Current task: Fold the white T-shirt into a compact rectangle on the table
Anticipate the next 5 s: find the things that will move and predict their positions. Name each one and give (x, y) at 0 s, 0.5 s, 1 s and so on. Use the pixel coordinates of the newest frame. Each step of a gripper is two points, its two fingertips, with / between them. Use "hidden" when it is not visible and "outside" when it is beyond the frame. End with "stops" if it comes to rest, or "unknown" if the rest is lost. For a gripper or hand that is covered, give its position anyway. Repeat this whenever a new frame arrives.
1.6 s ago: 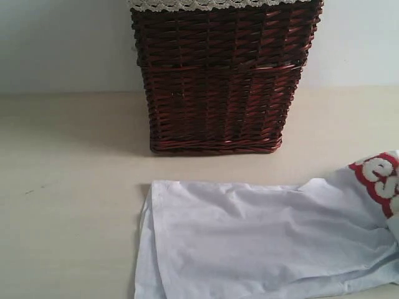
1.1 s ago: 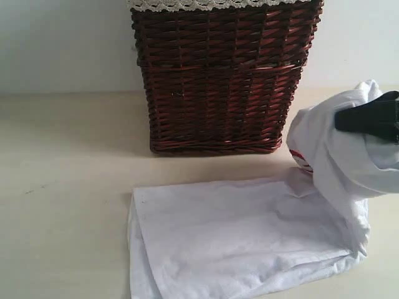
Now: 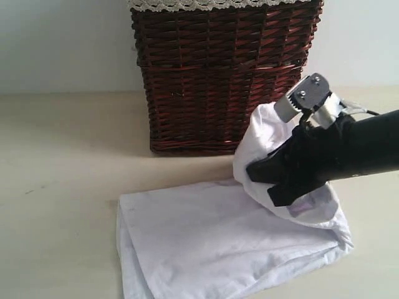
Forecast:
white T-shirt with red lettering: (237, 224) (206, 226) (165, 239) (149, 247) (148, 248) (147, 249) (147, 248) (147, 247) (153, 239) (161, 235) (163, 240)
robot's right gripper: (246, 174)/(250, 169) (179, 173)/(183, 169) (120, 228)/(125, 222) (102, 271)/(110, 258) (64, 295)/(86, 250) (186, 202)/(186, 201) (235, 186)/(235, 185) (176, 233)/(176, 232) (195, 248)/(195, 248) (213, 222)/(214, 222) (222, 182)/(222, 182)

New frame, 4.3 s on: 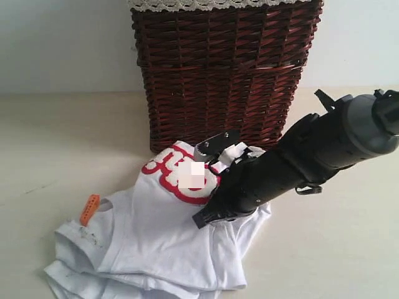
white T-shirt with red lettering: (159, 232) (163, 240) (163, 240) (173, 246) (184, 252) (192, 257) (201, 254) (213, 249) stops
robot's right gripper: (211, 220)/(211, 220) (209, 229)/(209, 229) (260, 241)/(260, 241) (227, 249)/(226, 248) (261, 240)/(261, 240) (276, 287)/(276, 287) (240, 223)/(240, 222) (250, 178)/(250, 178) (170, 283)/(177, 246) outside/(163, 280) (159, 292)/(160, 289)

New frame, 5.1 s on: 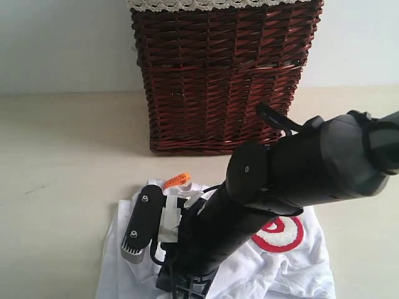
white T-shirt with red lettering: (214, 249) (206, 247) (198, 245) (198, 245) (197, 245) (197, 244) (186, 242) (168, 240) stops
robot's right gripper: (158, 288)/(159, 284) (134, 220)/(136, 216) (135, 221)/(142, 208) (116, 186)/(136, 158) outside/(185, 288) outside/(175, 298) (127, 271)/(127, 269) (106, 277)/(111, 257) (86, 213)/(108, 179) (208, 190)/(208, 190) (212, 258)/(212, 258)

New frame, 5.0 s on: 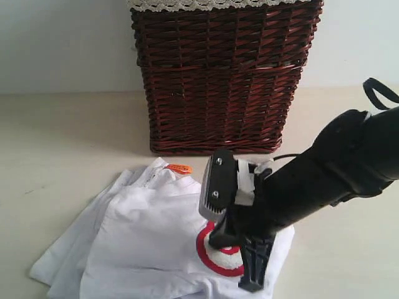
white T-shirt with red lettering: (168, 240) (199, 238) (229, 237) (231, 237) (222, 237) (210, 237) (209, 237) (208, 239) (217, 235) (231, 227) (237, 223)
robot's right gripper: (210, 247)/(210, 246) (269, 246)/(269, 246) (270, 249)/(269, 224) (258, 295)/(249, 265) (233, 288)/(232, 286) (189, 265)/(189, 264) (174, 280)/(180, 245) outside (237, 249)/(237, 249) (260, 238)/(260, 238) (273, 184)/(275, 180)

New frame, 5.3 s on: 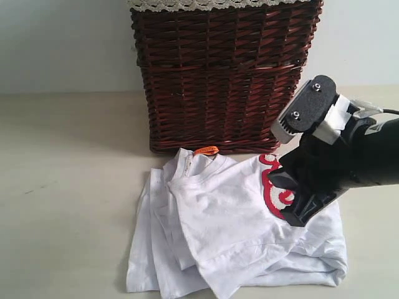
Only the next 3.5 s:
robot's right gripper: (267, 182)/(279, 166) (270, 166)/(284, 149) (357, 125)/(380, 105) outside outside stops

